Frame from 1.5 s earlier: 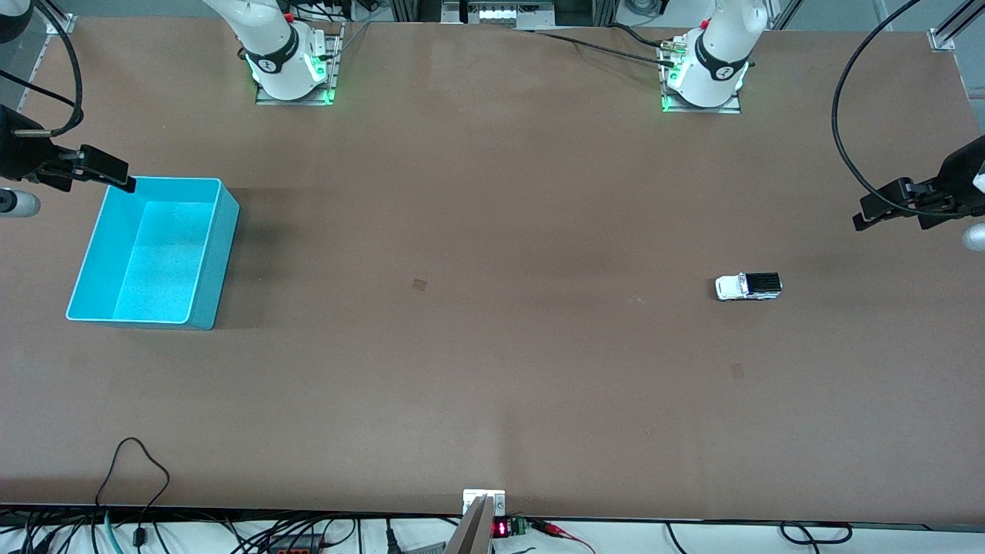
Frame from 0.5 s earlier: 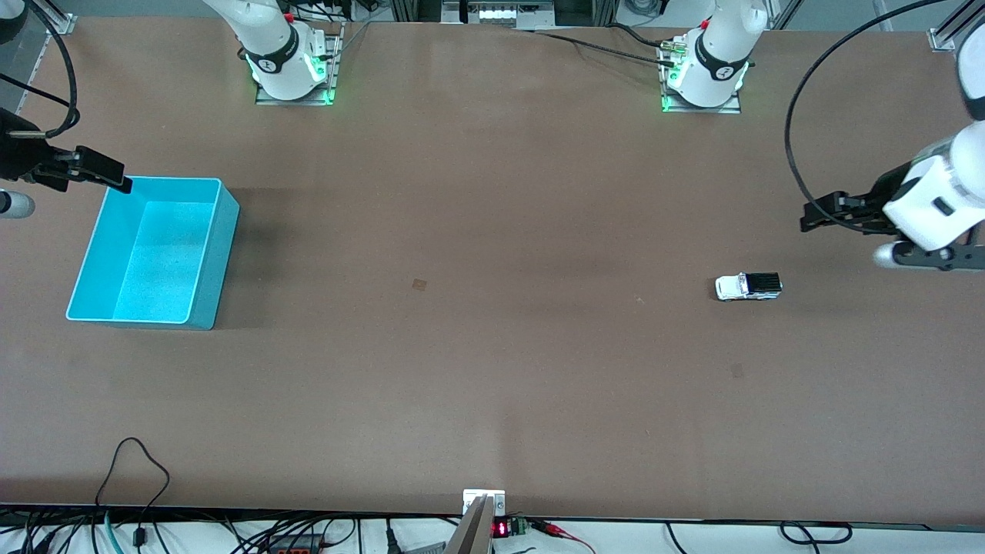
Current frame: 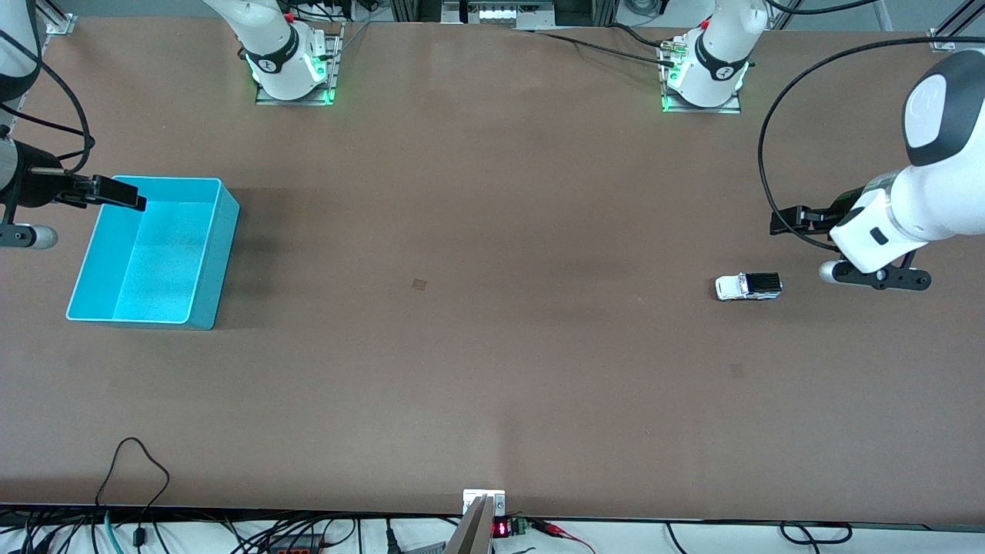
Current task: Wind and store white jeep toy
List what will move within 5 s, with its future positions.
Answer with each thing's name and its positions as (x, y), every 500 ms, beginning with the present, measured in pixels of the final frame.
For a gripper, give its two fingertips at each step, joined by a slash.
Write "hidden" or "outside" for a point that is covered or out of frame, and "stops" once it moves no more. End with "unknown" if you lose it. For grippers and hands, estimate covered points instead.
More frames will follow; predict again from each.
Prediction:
robot's left gripper: (771, 230)/(823, 236) (761, 240)/(804, 256) (761, 240)/(790, 273) (756, 261)/(770, 301) (759, 268)/(768, 308) (755, 264)/(761, 303) (755, 264)/(760, 302) (751, 265)/(755, 300) stops
robot's right gripper: (88, 202)/(141, 204) (92, 198)/(143, 201) (94, 193)/(146, 196) (94, 192)/(146, 195) (93, 192)/(144, 195) (91, 192)/(142, 195) (92, 191)/(143, 194) (91, 188)/(142, 192) (90, 188)/(141, 192) (97, 189)/(146, 193) (107, 193)/(154, 196)

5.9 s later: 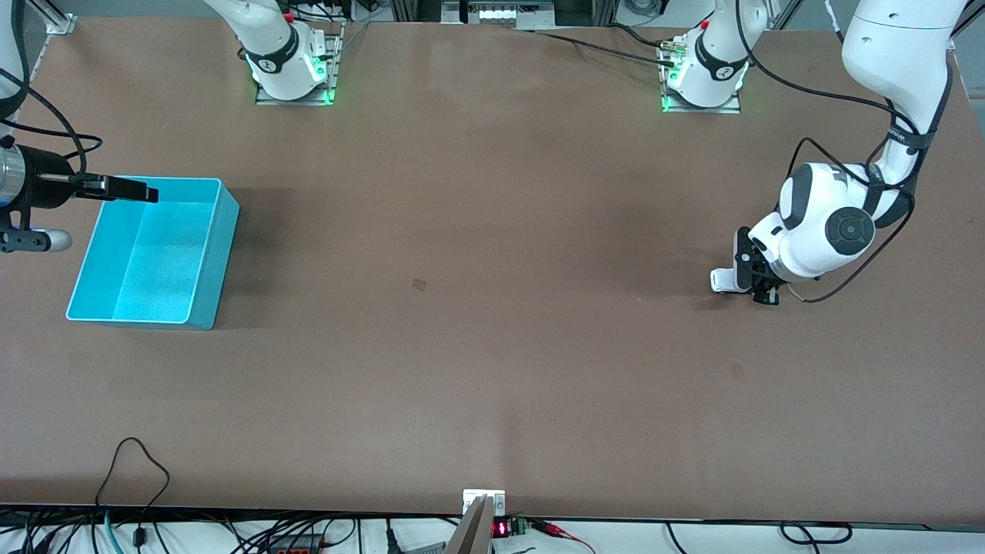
white toy jeep with black roof: (742, 280) (757, 280) (771, 280) (786, 280) (808, 280) (829, 279) (818, 279) (777, 281) (714, 283) (625, 287) (528, 290)
robot's left gripper: (748, 271)/(748, 292) (758, 271)/(759, 292) (774, 271)/(776, 292) (792, 270)/(794, 291) (814, 270)/(817, 291) (834, 269)/(837, 290) (823, 267)/(826, 302) (835, 250)/(837, 293) (819, 244)/(821, 290) (773, 249)/(783, 297) (749, 257)/(779, 302)

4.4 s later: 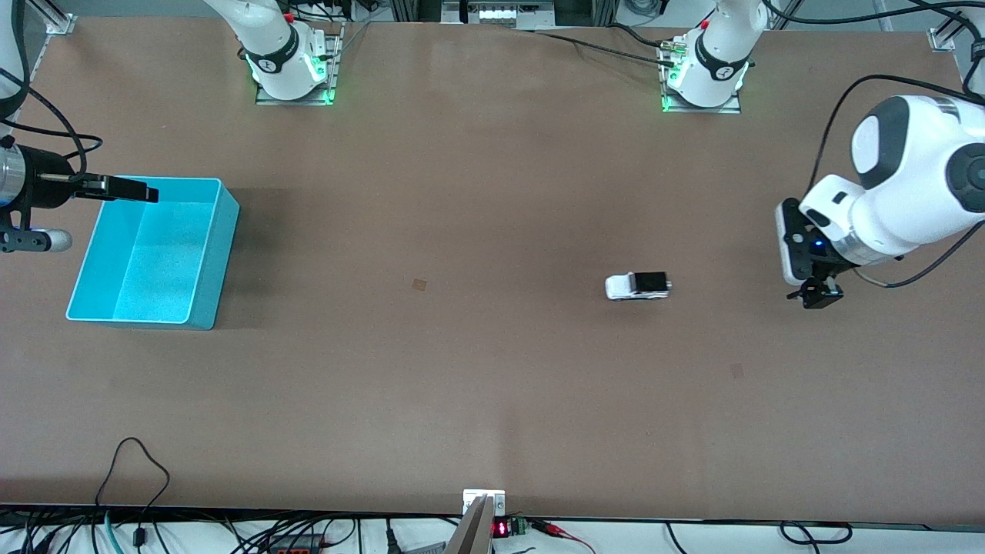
white toy jeep with black roof: (637, 286) (539, 290) (445, 293) (350, 297) (314, 298) (279, 299) stops
robot's left gripper: (780, 249)/(788, 297) (752, 256)/(779, 301) (739, 266)/(785, 299) (756, 277)/(812, 293) (801, 286)/(857, 294) (834, 274)/(892, 277) (840, 258)/(899, 257) (850, 249)/(910, 248) (855, 248)/(915, 247) (854, 242)/(914, 241) (848, 237)/(908, 236)
robot's right gripper: (107, 193)/(154, 196) (107, 193)/(154, 196) (107, 192)/(154, 195) (107, 192)/(154, 195) (106, 192)/(153, 195) (105, 192)/(152, 193) (115, 196)/(161, 192) (144, 217)/(189, 202) (174, 231)/(216, 204) (199, 260)/(226, 221) (222, 280)/(237, 239)

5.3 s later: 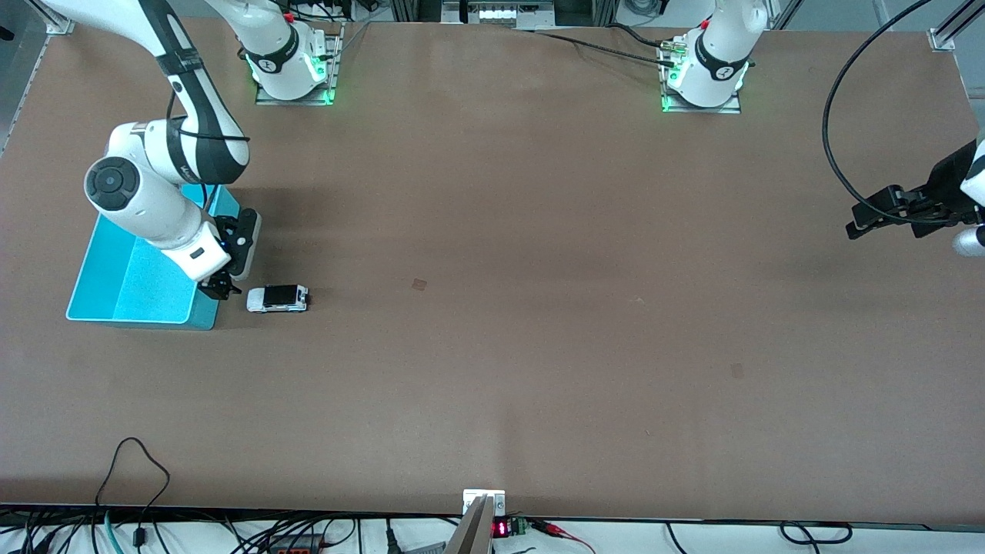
white toy jeep with black roof: (279, 299) (279, 299) (279, 299) (279, 299) (279, 299) (278, 304) (271, 304) (231, 287) (162, 265) (139, 249) (153, 238)
robot's right gripper: (235, 290)/(246, 250) (249, 305)/(256, 266) (262, 312)/(269, 273) (270, 317)/(276, 279) (274, 320)/(281, 284) (279, 313)/(283, 293) (273, 317)/(279, 296) (223, 297)/(235, 275) (141, 275)/(163, 259) (122, 246)/(148, 242) (142, 235)/(164, 239)

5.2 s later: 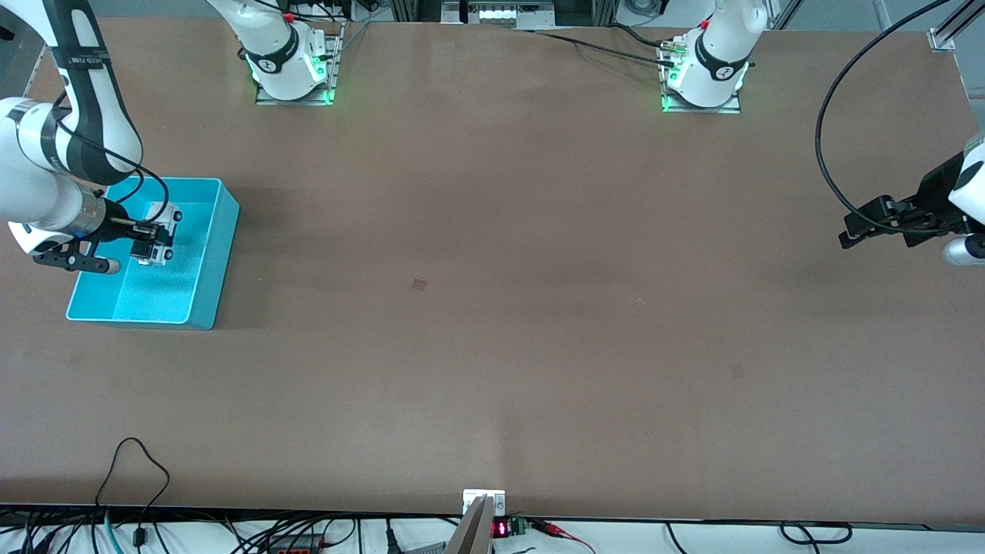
white toy jeep with black roof: (157, 234) (166, 243) (170, 246) (175, 244) (180, 242) stops
robot's right gripper: (144, 237)/(166, 241) (153, 248)/(175, 251) (157, 253)/(179, 255) (163, 248)/(184, 250) (168, 247)/(189, 249) (172, 246)/(193, 248) (172, 247)/(193, 248) (159, 246)/(198, 249) (139, 255)/(180, 259) (112, 253)/(157, 257) (91, 227)/(142, 230)

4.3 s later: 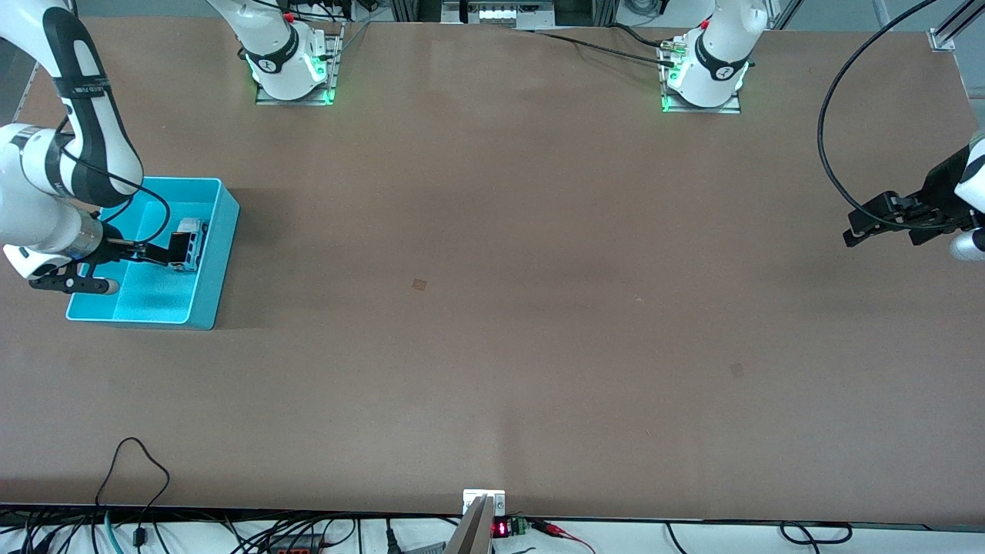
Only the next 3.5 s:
robot's right gripper: (121, 257)/(164, 261) (105, 240)/(153, 244) (62, 206)/(118, 209) (27, 189)/(88, 192) (52, 197)/(111, 198) (51, 196)/(110, 198) (60, 197)/(117, 198) (61, 193)/(118, 194)

